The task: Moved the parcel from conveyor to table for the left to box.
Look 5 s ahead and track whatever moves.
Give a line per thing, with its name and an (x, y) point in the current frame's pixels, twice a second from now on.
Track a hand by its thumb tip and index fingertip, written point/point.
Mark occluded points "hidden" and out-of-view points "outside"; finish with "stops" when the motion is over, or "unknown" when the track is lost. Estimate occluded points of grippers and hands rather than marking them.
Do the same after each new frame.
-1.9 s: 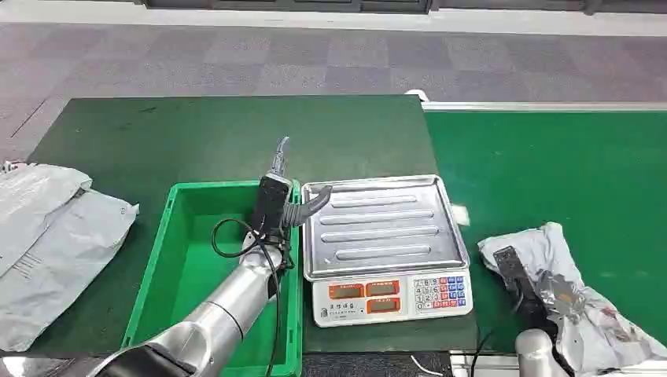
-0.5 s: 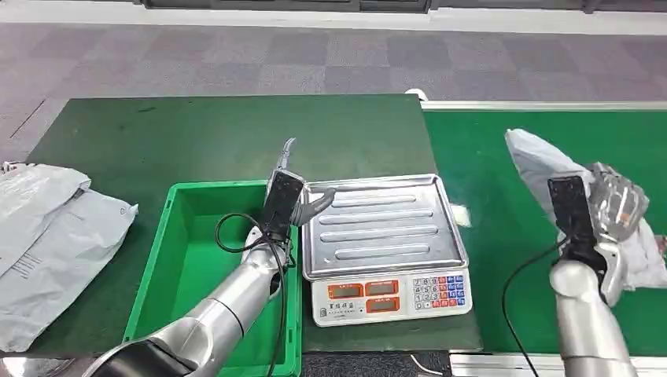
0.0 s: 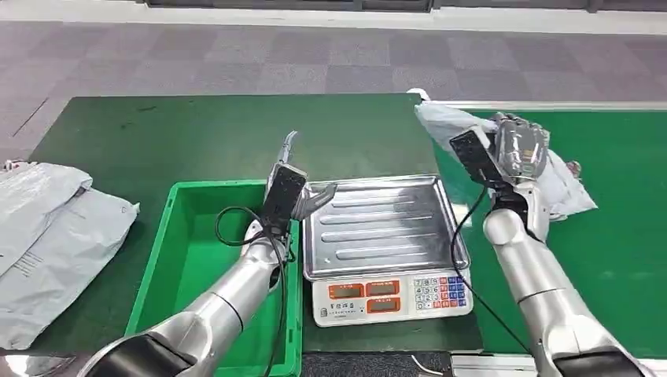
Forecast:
crumpled gray parcel with red print: (511, 164) (412, 183) (360, 203) (370, 213) (375, 225) (371, 229) (362, 229) (360, 234) (365, 223) (377, 203) (377, 164)
left robot hand: (336, 184)/(296, 131) (339, 181)/(298, 127) (341, 180)/(304, 123) (343, 183)/(313, 118) (353, 190)/(328, 127) (371, 213)/(364, 165) (396, 248)/(414, 221) (401, 279)/(421, 261) (406, 255)/(421, 237) (415, 212)/(424, 192) (411, 161)/(403, 136)
right robot hand: (488, 143)/(497, 116) (370, 175)/(377, 151) (305, 220)/(313, 203) (321, 225)/(338, 181) (375, 194)/(406, 133) (419, 175)/(459, 114) (455, 165)/(502, 114) (473, 185)/(521, 138) (479, 191)/(527, 143) (480, 191)/(529, 142) (483, 187)/(533, 140)

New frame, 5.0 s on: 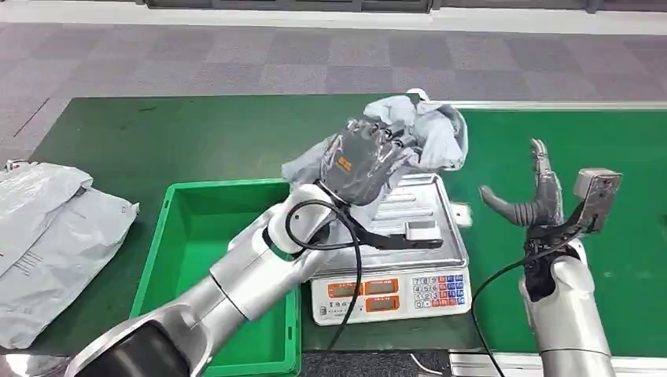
crumpled gray parcel with red print: (377, 164) (290, 153) (263, 159) (206, 203) (185, 231) (195, 240) (199, 237) stops
gray mailer parcel with red print: hidden (664, 224) (661, 230) (658, 238) (654, 248) (652, 254) (649, 260) (645, 265) (641, 270) (637, 274) (633, 277)
left robot hand: (411, 161)/(403, 136) (327, 144)/(325, 113) (295, 141)/(295, 110) (245, 180)/(242, 152) (219, 196)/(212, 170) (261, 193)/(262, 154) (282, 166)/(271, 95) (333, 163)/(309, 90) (371, 173)/(338, 108) (383, 200)/(353, 135) (385, 213)/(356, 148)
right robot hand: (483, 187)/(533, 140) (485, 186)/(536, 139) (486, 187)/(537, 141) (491, 197)/(543, 152) (487, 197)/(539, 150) (484, 196)/(537, 150) (482, 186)/(534, 139) (467, 177)/(514, 126) (485, 199)/(529, 149) (555, 265)/(590, 220) (587, 301)/(620, 260)

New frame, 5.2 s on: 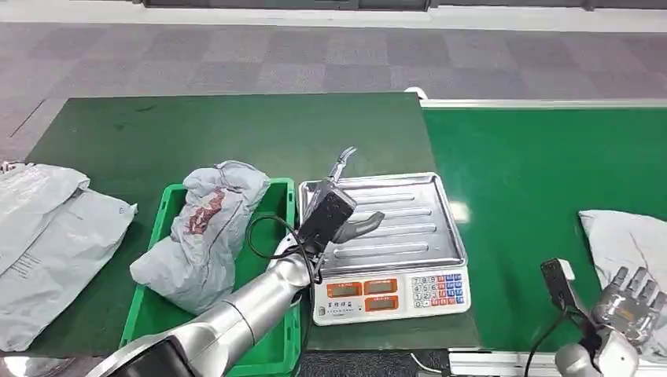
gray mailer parcel with red print: (631, 278) (627, 280) (623, 282) (616, 285) (606, 287) (594, 289) (583, 291) (574, 292) (564, 291) (552, 291) (544, 287)
left robot hand: (382, 215)/(354, 149) (368, 209)/(336, 148) (358, 205)/(323, 146) (351, 201)/(315, 144) (345, 198)/(310, 142) (341, 196)/(305, 142) (337, 195)/(300, 142) (333, 196)/(296, 142) (333, 198)/(296, 144) (333, 198)/(298, 146) (330, 192)/(293, 143)
right robot hand: (590, 307)/(623, 268) (582, 298)/(611, 262) (583, 299)/(615, 268) (581, 293)/(603, 270) (569, 290)/(583, 270) (553, 288)/(564, 268) (548, 272)/(558, 252) (583, 215)/(598, 194) (590, 237)/(607, 214) (568, 318)/(597, 288) (538, 307)/(555, 284)

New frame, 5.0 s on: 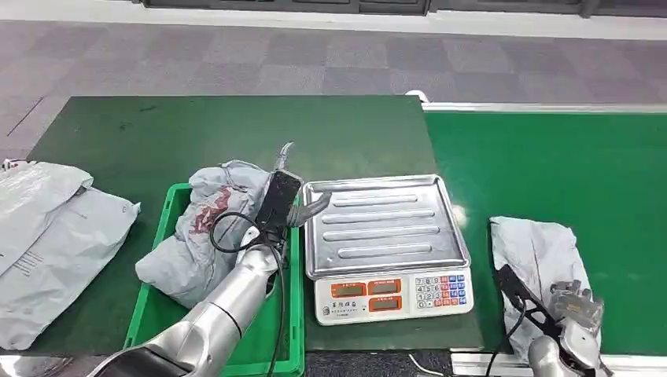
gray mailer parcel with red print: (544, 287) (533, 277) (544, 259) (588, 200) (583, 164) (450, 167) (378, 182) (340, 198) (331, 214) stops
white parcel with bright red logo: hidden (665, 219) (665, 221) (663, 221) (661, 222) (658, 225) (655, 228) (651, 230) (648, 233) (645, 237) (642, 240)
left robot hand: (330, 192)/(293, 143) (335, 191)/(297, 141) (338, 192)/(301, 141) (341, 194)/(303, 140) (339, 192)/(302, 136) (335, 186)/(297, 128) (333, 182)/(293, 124) (335, 180)/(295, 122) (339, 180)/(305, 118) (351, 181)/(329, 119) (367, 201)/(361, 153)
right robot hand: (538, 307)/(555, 284) (534, 302)/(544, 285) (539, 291)/(550, 273) (570, 246)/(589, 225) (572, 217)/(592, 193) (456, 207)/(466, 183) (392, 212)/(399, 188) (364, 228)/(370, 202) (360, 236)/(371, 177) (400, 210)/(433, 144) (450, 188)/(498, 127)

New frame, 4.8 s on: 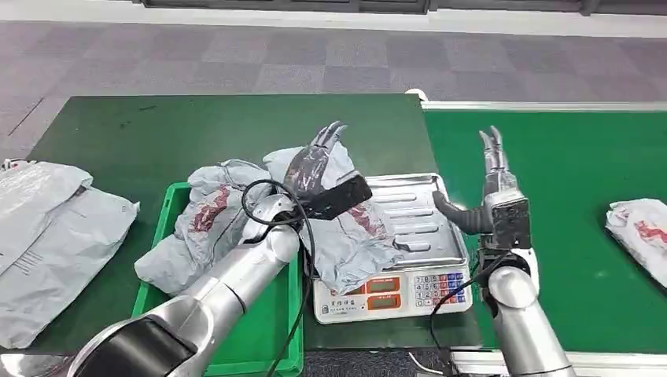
crumpled gray parcel with red print: (201, 235) (201, 235) (201, 235) (201, 235) (201, 235) (199, 240) (202, 248) stops
gray mailer parcel with red print: (332, 216) (332, 213) (330, 214) (328, 189) (320, 123) (205, 142) (148, 226) (141, 243) (141, 242) (144, 241) (146, 241)
white parcel with bright red logo: (643, 238) (639, 243) (637, 248) (634, 251) (629, 254) (624, 258) (619, 262) (614, 263) (609, 265) (600, 266) (592, 266)
left robot hand: (361, 183)/(346, 126) (377, 228)/(384, 192) (377, 256)/(390, 234) (387, 230)/(396, 206) (408, 163)/(410, 131) (299, 142)/(293, 109) (238, 213)/(230, 185) (227, 236)/(220, 197) (225, 242)/(218, 187) (280, 219)/(252, 156) (287, 213)/(253, 155)
right robot hand: (435, 193)/(482, 131) (473, 181)/(524, 122) (485, 163)/(537, 103) (494, 159)/(546, 100) (496, 177)/(547, 118) (494, 208)/(538, 151) (549, 243)/(583, 194) (591, 275)/(625, 238) (625, 307)/(663, 281) (615, 297)/(659, 267) (610, 299)/(647, 272)

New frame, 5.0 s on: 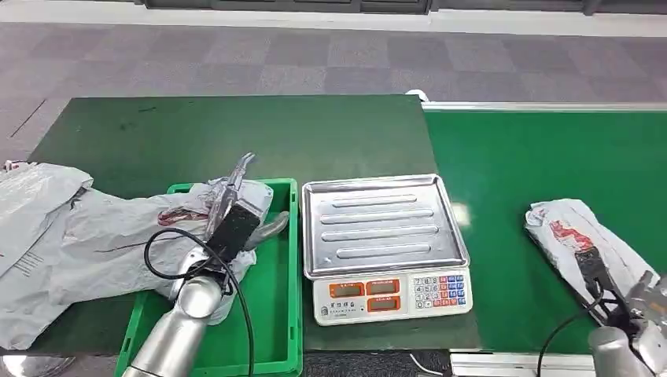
white parcel with bright red logo: (592, 266) (586, 264) (581, 263) (580, 262) (609, 208) (553, 170) (462, 184) (390, 209) (378, 220) (381, 227) (384, 229)
left robot hand: (287, 213)/(253, 155) (299, 219)/(272, 160) (311, 226)/(291, 164) (319, 229)/(303, 167) (319, 225)/(299, 165) (315, 217)/(292, 157) (315, 210)/(290, 149) (317, 203)/(292, 140) (331, 204)/(313, 138) (348, 206)/(339, 137) (372, 221)/(374, 168)
right robot hand: (610, 299)/(647, 272) (602, 302)/(633, 279) (594, 305)/(618, 285) (597, 306)/(618, 290) (634, 262)/(650, 246) (596, 222)/(610, 202) (504, 230)/(516, 209) (414, 257)/(421, 235) (406, 256)/(420, 212) (419, 248)/(442, 177) (446, 211)/(482, 145)

